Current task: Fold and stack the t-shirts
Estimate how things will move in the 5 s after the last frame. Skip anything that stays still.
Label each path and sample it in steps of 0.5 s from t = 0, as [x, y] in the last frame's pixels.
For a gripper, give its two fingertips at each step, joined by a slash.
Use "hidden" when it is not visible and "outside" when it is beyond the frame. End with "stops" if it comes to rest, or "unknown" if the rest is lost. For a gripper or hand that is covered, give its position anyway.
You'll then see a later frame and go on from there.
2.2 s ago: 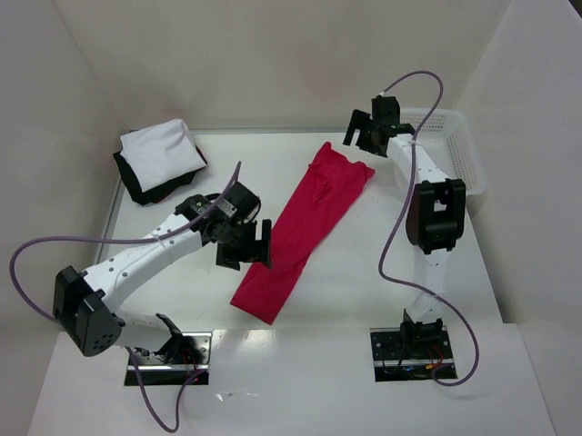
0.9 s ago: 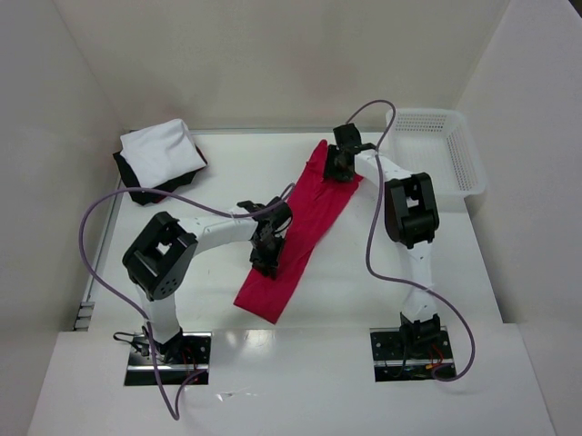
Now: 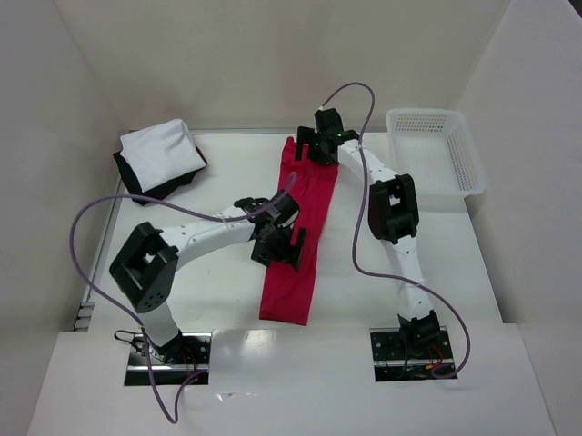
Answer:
robot's left gripper: [271, 266]/[297, 270] [262, 264]/[285, 264] [274, 270]/[294, 270] [274, 273]/[294, 274] [273, 274]/[294, 274] [270, 280]/[292, 280] [269, 297]/[281, 297] [268, 302]/[283, 303] [267, 303]/[280, 304] [275, 297]/[282, 298] [265, 300]/[276, 301]
robot's right gripper: [296, 159]/[320, 162] [309, 146]/[330, 149] [295, 181]/[314, 183] [291, 179]/[297, 180] [290, 184]/[290, 184] [276, 186]/[291, 186] [296, 176]/[316, 178] [304, 210]/[322, 212] [311, 254]/[319, 254] [302, 299]/[315, 299] [300, 298]/[310, 298]

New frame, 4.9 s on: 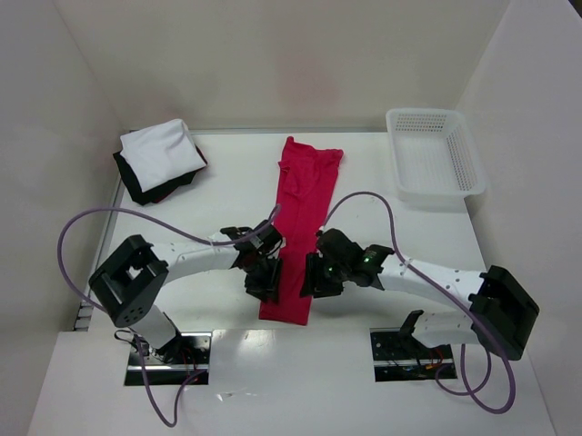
robot's left gripper: [267, 301]/[277, 302] [264, 302]/[274, 303] [266, 303]/[274, 303] [271, 305]/[271, 305] [284, 300]/[284, 300] [295, 310]/[295, 310] [300, 301]/[300, 301] [300, 293]/[300, 293] [274, 306]/[290, 305] [254, 300]/[278, 299] [253, 311]/[270, 311]
robot's right gripper: [300, 295]/[313, 295] [299, 304]/[311, 304] [296, 304]/[298, 304] [299, 304]/[305, 304] [299, 300]/[316, 301] [308, 301]/[325, 303] [310, 300]/[321, 302] [311, 303]/[324, 304] [308, 303]/[327, 304] [307, 302]/[325, 303] [306, 317]/[320, 316]

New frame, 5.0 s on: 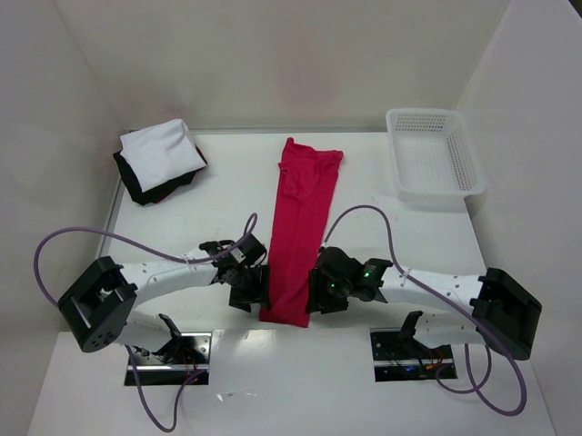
red t-shirt: [299, 229] [299, 229] [299, 229] [301, 224] [304, 213] [304, 202] [304, 197] [304, 197] [304, 197] [302, 192] [301, 190]
robot's left gripper: [251, 310]/[269, 309] [258, 315]/[274, 315] [262, 316]/[270, 316] [267, 314]/[267, 314] [275, 255]/[275, 255] [281, 215]/[281, 215] [266, 205]/[283, 202] [265, 218]/[273, 217] [287, 222]/[288, 222] [292, 206]/[293, 206] [280, 175]/[284, 175]
robot's right gripper: [306, 311]/[320, 311] [299, 319]/[313, 318] [298, 321]/[298, 321] [308, 312]/[308, 312] [319, 263]/[319, 263] [322, 221]/[322, 221] [316, 203]/[340, 208] [327, 212]/[332, 213] [313, 215]/[318, 217] [306, 196]/[313, 198] [309, 193]/[319, 195]

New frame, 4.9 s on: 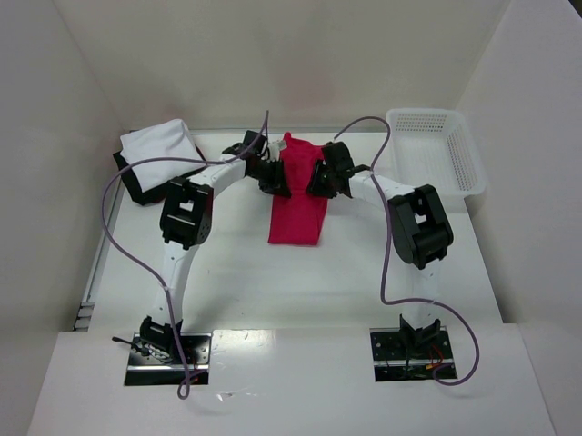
red t-shirt: [301, 190] [301, 190] [301, 190] [301, 190] [301, 190] [303, 192] [307, 207] [313, 221] stops
robot's left gripper: [288, 196]/[290, 196] [272, 178]/[285, 176] [260, 213]/[275, 211] [263, 236]/[273, 234] [268, 237]/[271, 236] [277, 246]/[277, 246] [269, 261]/[269, 261] [268, 272]/[278, 272] [275, 286]/[288, 282] [286, 292]/[294, 290] [295, 284]/[296, 284]
robot's right gripper: [307, 191]/[315, 193] [308, 197]/[331, 204] [316, 238]/[340, 245] [311, 242]/[331, 247] [312, 242]/[318, 244] [310, 248]/[310, 248] [324, 258]/[324, 258] [326, 272]/[326, 272] [324, 266]/[324, 266] stops

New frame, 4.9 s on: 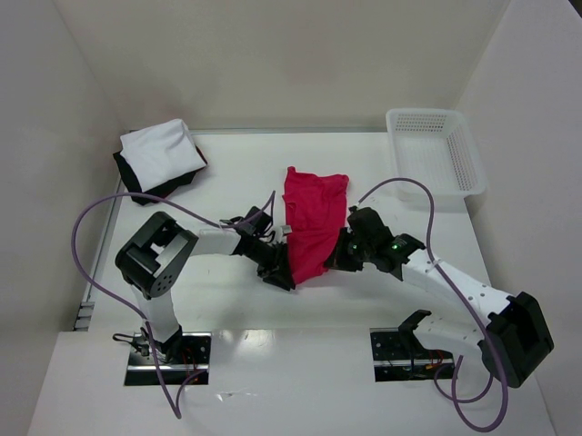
red t-shirt: [314, 223] [315, 223] [315, 213] [314, 201] [316, 183] stops
robot's left gripper: [291, 289]/[295, 287] [297, 281]/[297, 281] [295, 230]/[295, 230] [291, 183]/[291, 183] [287, 165]/[298, 162] [270, 157]/[286, 152] [322, 176]/[322, 176] [302, 185]/[302, 185] [292, 177]/[303, 177] [271, 187]/[288, 183] [282, 185]/[297, 181]
robot's right gripper: [325, 265]/[325, 265] [326, 264]/[326, 264] [335, 238]/[335, 238] [331, 186]/[331, 186] [337, 165]/[337, 165] [343, 160]/[359, 168] [327, 167]/[327, 167] [337, 184]/[338, 184] [350, 176]/[356, 179] [342, 161]/[359, 168] [343, 168]/[361, 176]

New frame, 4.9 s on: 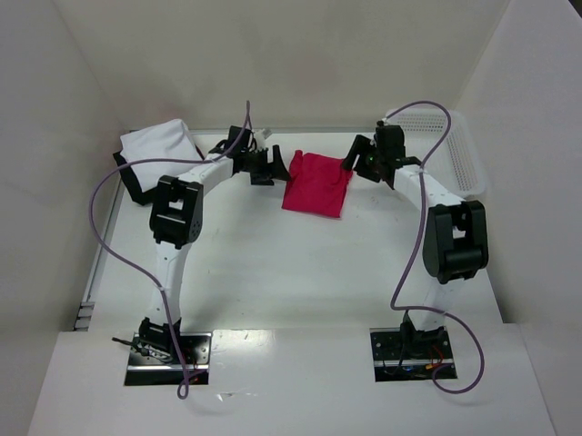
red t-shirt: [317, 184] [317, 184] [320, 185] [327, 186] [271, 150] [215, 121] [190, 114] [171, 124] [169, 117] [168, 113] [166, 129]
robot's left gripper: [275, 184]/[291, 180] [287, 186]/[302, 182] [297, 187]/[311, 182] [312, 192]/[312, 192] [281, 145]/[281, 145] [210, 115]/[210, 115] [159, 92]/[159, 92] [151, 104]/[151, 104] [167, 91]/[167, 91] [159, 96]/[159, 96] [131, 117]/[152, 102]
robot's right gripper: [341, 166]/[359, 173] [343, 169]/[363, 177] [345, 172]/[369, 183] [349, 172]/[373, 183] [350, 172]/[375, 182] [349, 175]/[373, 185] [347, 174]/[371, 185] [346, 177]/[369, 189] [348, 178]/[371, 189] stops

